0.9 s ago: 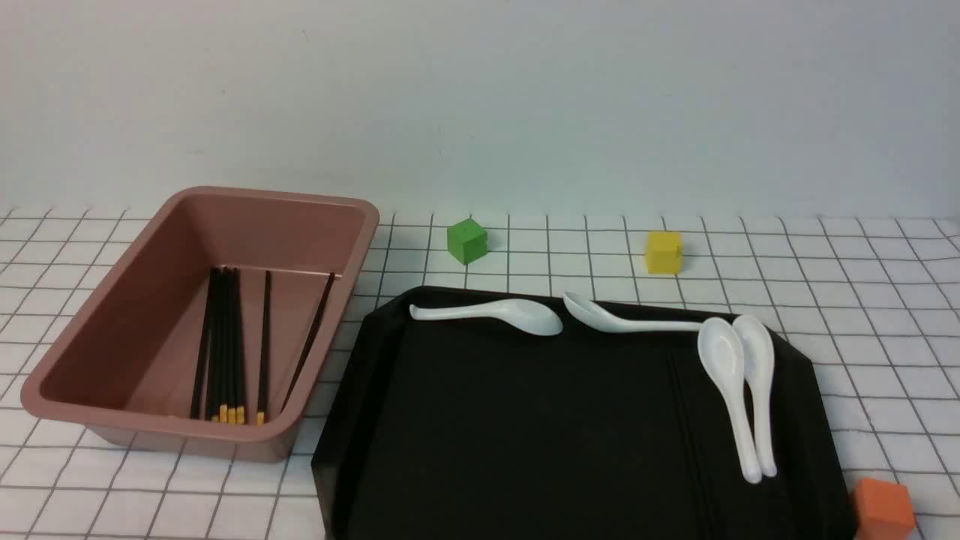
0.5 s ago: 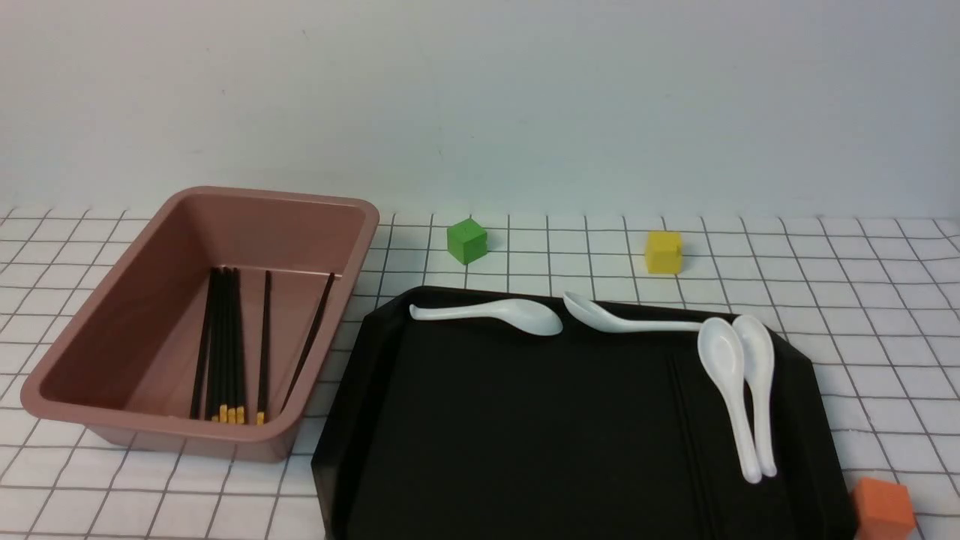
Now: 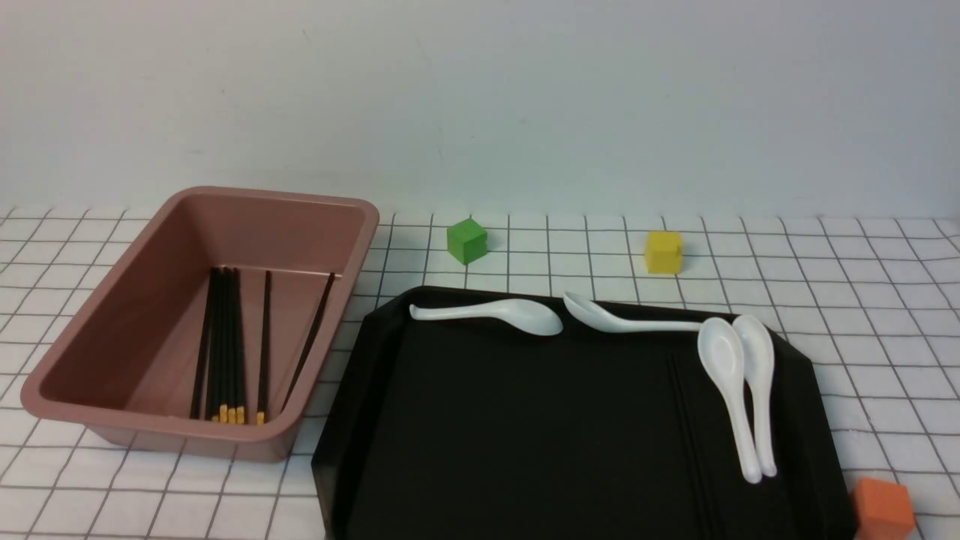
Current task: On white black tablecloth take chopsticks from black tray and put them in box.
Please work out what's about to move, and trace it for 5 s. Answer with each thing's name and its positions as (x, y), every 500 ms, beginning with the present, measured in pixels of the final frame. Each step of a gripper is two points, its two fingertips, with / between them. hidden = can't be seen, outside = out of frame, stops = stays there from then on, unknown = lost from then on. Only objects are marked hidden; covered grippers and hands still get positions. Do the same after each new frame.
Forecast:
black chopstick with gold tip: (690, 455) (690, 455) (690, 455) (690, 455) (690, 455) (690, 455) (690, 455) (686, 443) (590, 391) (361, 304) (243, 321)
black chopstick with gold tip: (699, 455) (699, 455) (699, 455) (699, 455) (699, 455) (699, 455) (699, 455) (694, 443) (596, 390) (368, 303) (251, 318)
robot's right gripper: outside outside outside outside outside (736, 538)/(745, 538) outside outside (641, 409)/(662, 407) (285, 307)/(305, 303) (256, 357)/(291, 347)

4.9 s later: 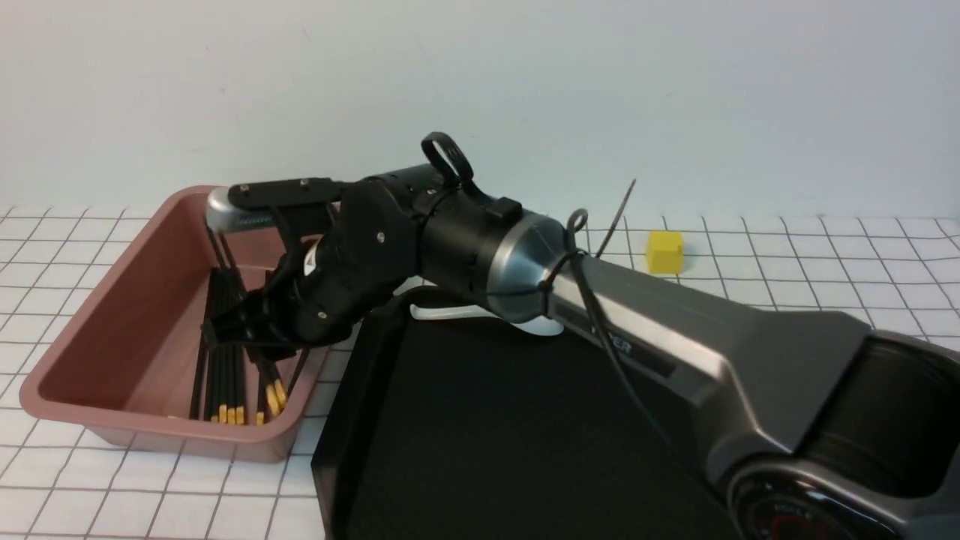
black chopstick with gold tip: (243, 318) (242, 332) (242, 343) stops
black chopstick with gold tip: (250, 315) (255, 331) (258, 343) stops
robot's right gripper: (251, 348)/(282, 340) (355, 228)/(363, 224) (696, 225)/(696, 225) outside (887, 531)/(888, 529) (886, 531)/(889, 528) (884, 537)/(888, 532) outside outside stops

